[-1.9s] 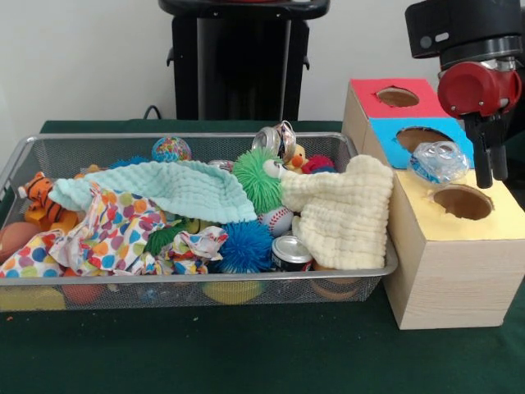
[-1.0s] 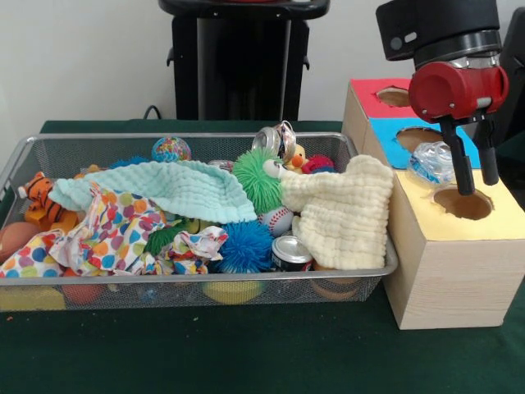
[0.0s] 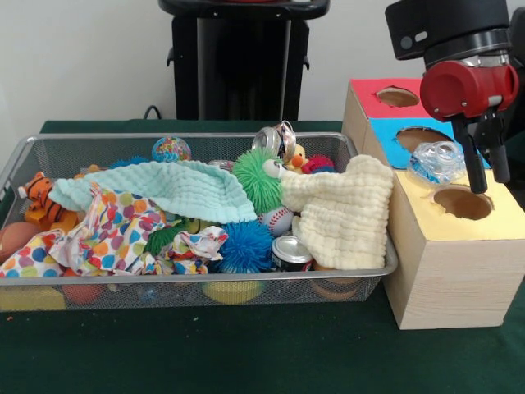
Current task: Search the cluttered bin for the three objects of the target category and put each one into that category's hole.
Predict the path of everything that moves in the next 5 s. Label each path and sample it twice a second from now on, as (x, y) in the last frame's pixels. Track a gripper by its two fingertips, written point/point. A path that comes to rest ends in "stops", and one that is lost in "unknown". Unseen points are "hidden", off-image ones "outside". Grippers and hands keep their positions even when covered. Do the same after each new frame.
gripper: (502, 180)/(487, 188) (516, 177)/(501, 185) (510, 178)/(494, 186) (494, 180)/(476, 189) (497, 180)/(480, 189) (494, 187)/(477, 197) (488, 193)/(471, 205) (490, 193)/(473, 204) (489, 192)/(472, 204) (472, 196)/(453, 207) (468, 196)/(449, 208)

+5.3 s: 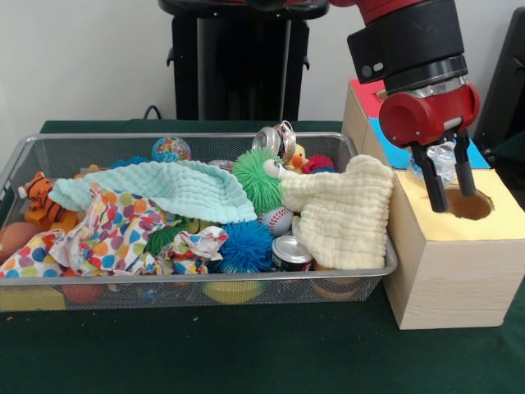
gripper: (467, 196)/(448, 207) (465, 194)/(447, 205) (465, 193)/(446, 205) (469, 192)/(450, 203) (467, 180)/(450, 191) (462, 175)/(445, 186) (459, 175)/(442, 187) (456, 175)/(439, 186) stops

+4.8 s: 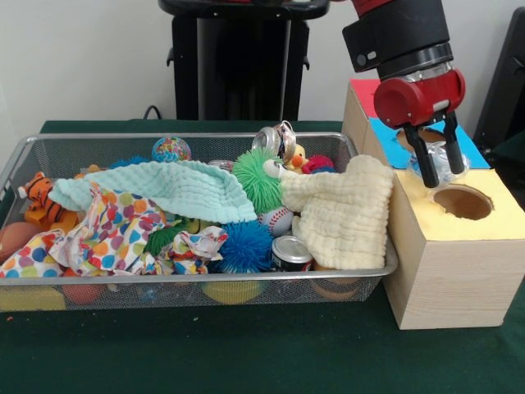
crushed clear plastic bottle: (439, 163) (433, 155) (426, 149) (422, 147) (416, 144) stops
gripper: (456, 173)/(439, 183) (446, 175)/(428, 185) (439, 175)/(421, 185) (435, 176)/(418, 186) (432, 175)/(417, 183) (430, 173)/(415, 181) (430, 173)/(416, 180) (431, 173)/(416, 180) (430, 173)/(416, 179) (429, 173)/(414, 180) (425, 174)/(409, 182)

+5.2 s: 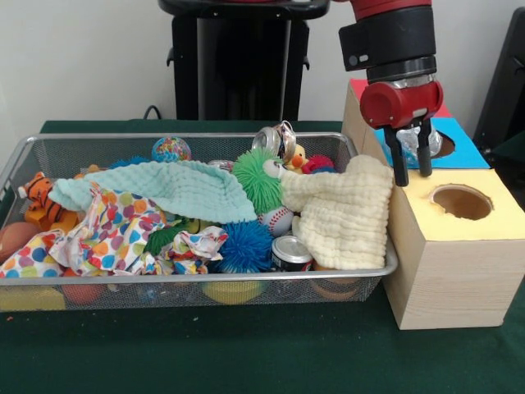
gripper: (424, 175)/(408, 182) (413, 177)/(396, 185) (412, 178)/(395, 186) (412, 178)/(395, 186) (416, 179)/(399, 186) (421, 169)/(403, 174) (427, 157)/(409, 161) (423, 158)/(402, 163) (404, 161)/(381, 165) (425, 162)/(404, 168) (422, 176)/(402, 183)

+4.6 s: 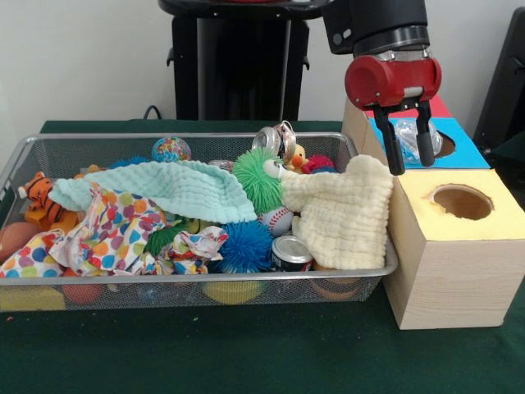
gripper: (426, 164)/(405, 170) (422, 176)/(402, 184) (421, 181)/(401, 189) (422, 180)/(403, 188) (423, 178)/(403, 186) (407, 176)/(385, 184) (395, 169)/(373, 177) (415, 159)/(397, 166) (423, 155)/(405, 163) (410, 157)/(390, 165) (409, 157)/(389, 164)

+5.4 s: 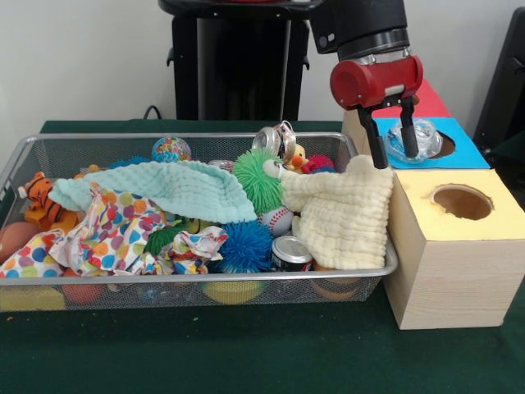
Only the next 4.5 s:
gripper: (409, 156)/(388, 164) (396, 155)/(374, 163) (391, 148)/(370, 156) (404, 147)/(385, 156) (403, 154)/(385, 164) (410, 159)/(392, 169) (421, 167)/(404, 180) (424, 174)/(406, 190) (449, 156)/(428, 172) (472, 118)/(446, 136)

